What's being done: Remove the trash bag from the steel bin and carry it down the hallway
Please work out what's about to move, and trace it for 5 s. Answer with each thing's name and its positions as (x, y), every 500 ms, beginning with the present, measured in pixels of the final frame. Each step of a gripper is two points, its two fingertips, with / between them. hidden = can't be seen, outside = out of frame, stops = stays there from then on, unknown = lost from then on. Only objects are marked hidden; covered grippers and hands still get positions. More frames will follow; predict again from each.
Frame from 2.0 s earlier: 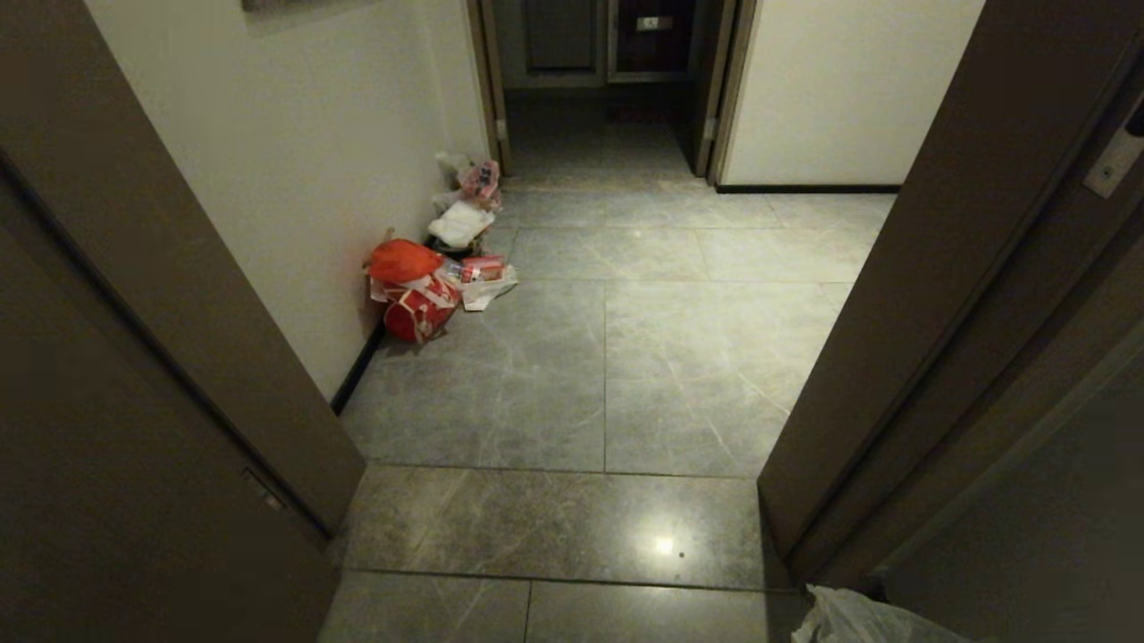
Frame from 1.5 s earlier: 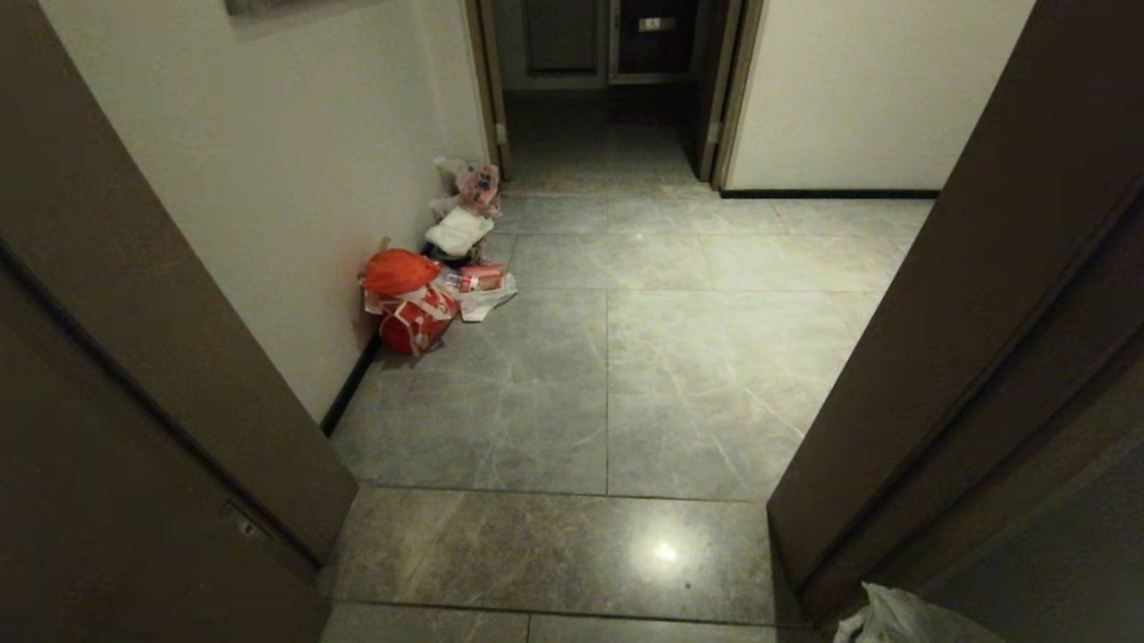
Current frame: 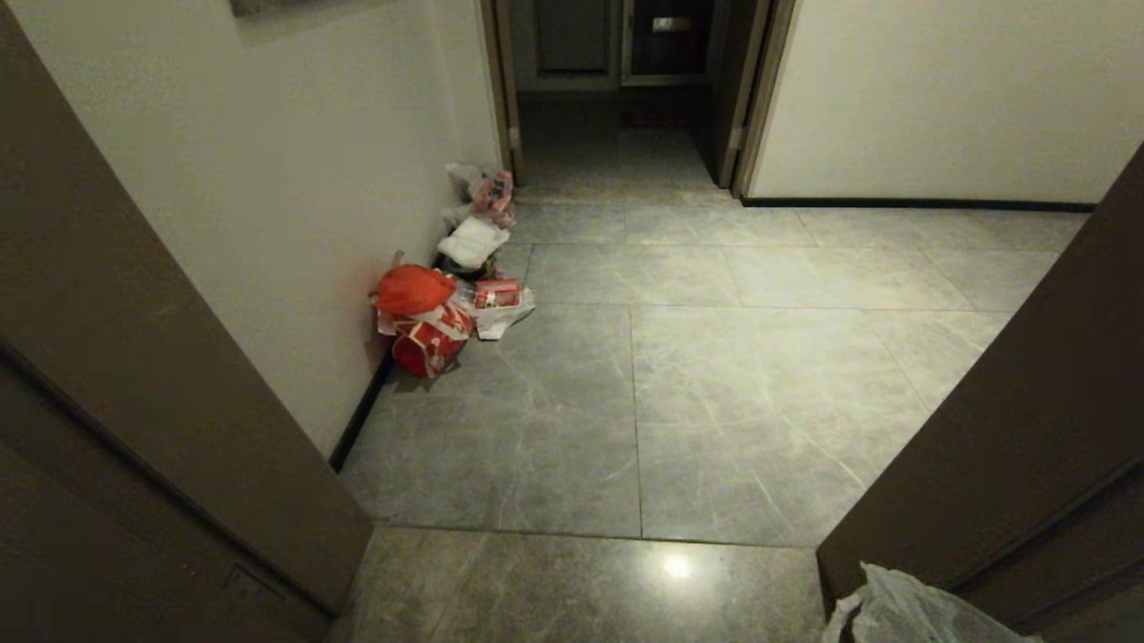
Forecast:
white plastic trash bag with green print: (915, 616) (904, 619) (892, 622) (888, 622) (896, 618) stops

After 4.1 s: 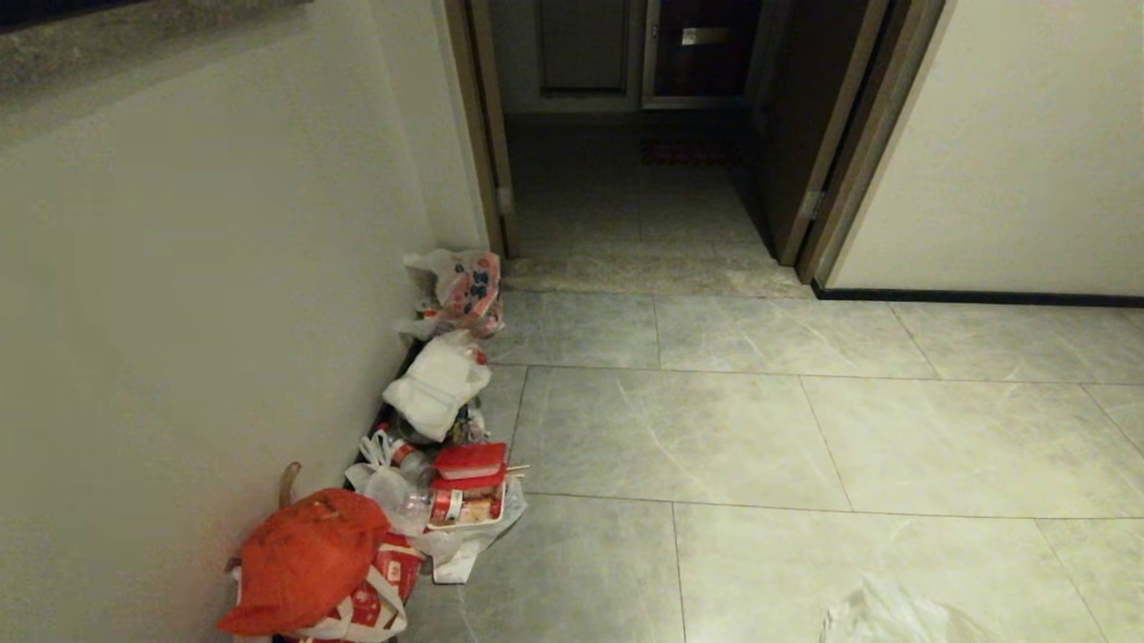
white plastic trash bag with green print: (894, 618) (895, 617) (897, 616) (889, 620) (889, 622) (893, 622) (894, 617) (876, 615) (926, 619) (917, 620) (899, 620)

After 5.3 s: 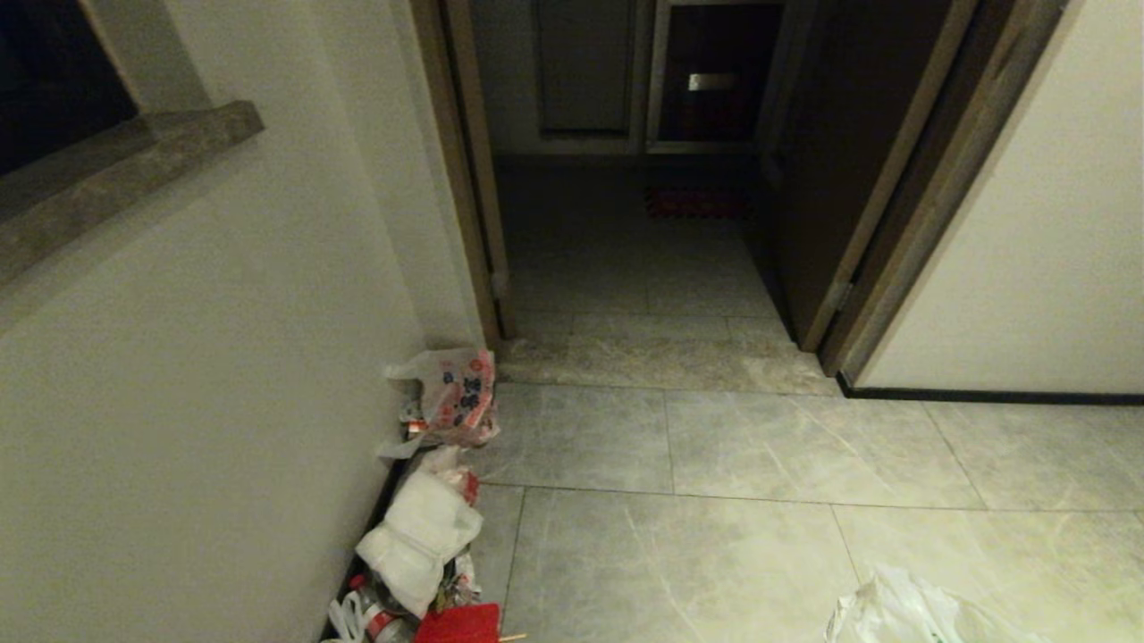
white plastic trash bag with green print: (912, 613) (868, 620) (905, 617) (885, 621) (896, 616) (914, 620) (890, 615) (885, 618) (876, 612) (917, 609) (965, 582)

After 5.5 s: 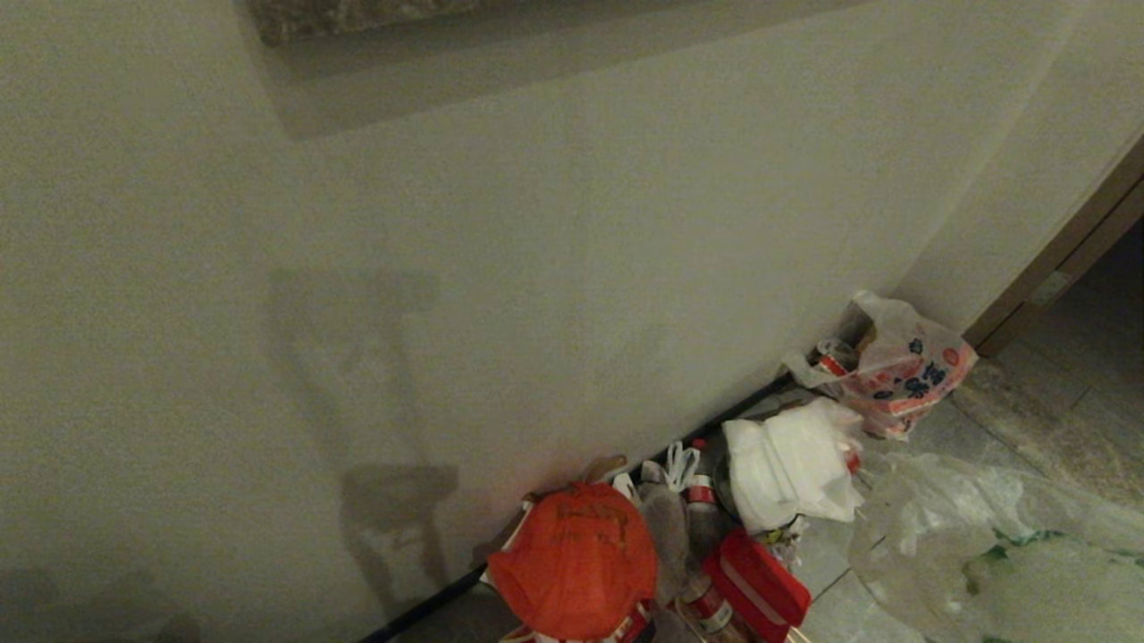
white plastic trash bag with green print: (1010, 557) (1005, 517) (921, 454) (825, 560) (874, 575) (887, 579) (887, 579) (887, 579) (887, 579) (882, 589) (878, 602)
robot's right gripper: outside outside (1027, 349)/(1102, 300) (982, 378)/(1065, 327) outside outside outside outside outside stops

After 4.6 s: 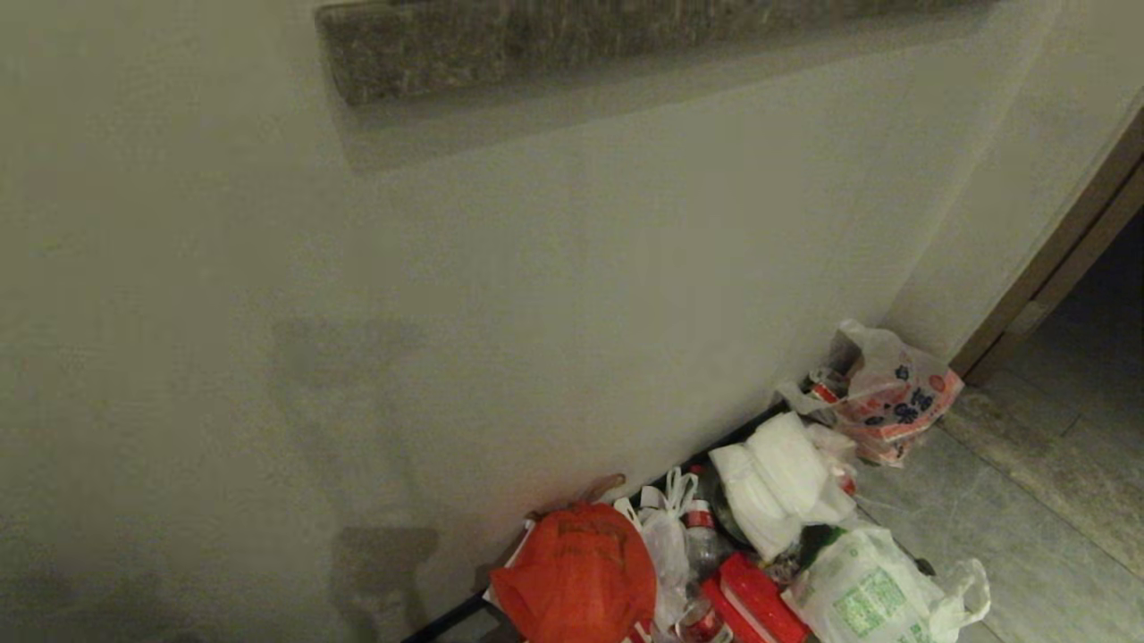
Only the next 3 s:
white plastic trash bag with green print: (881, 591) (878, 604) (876, 613) stops

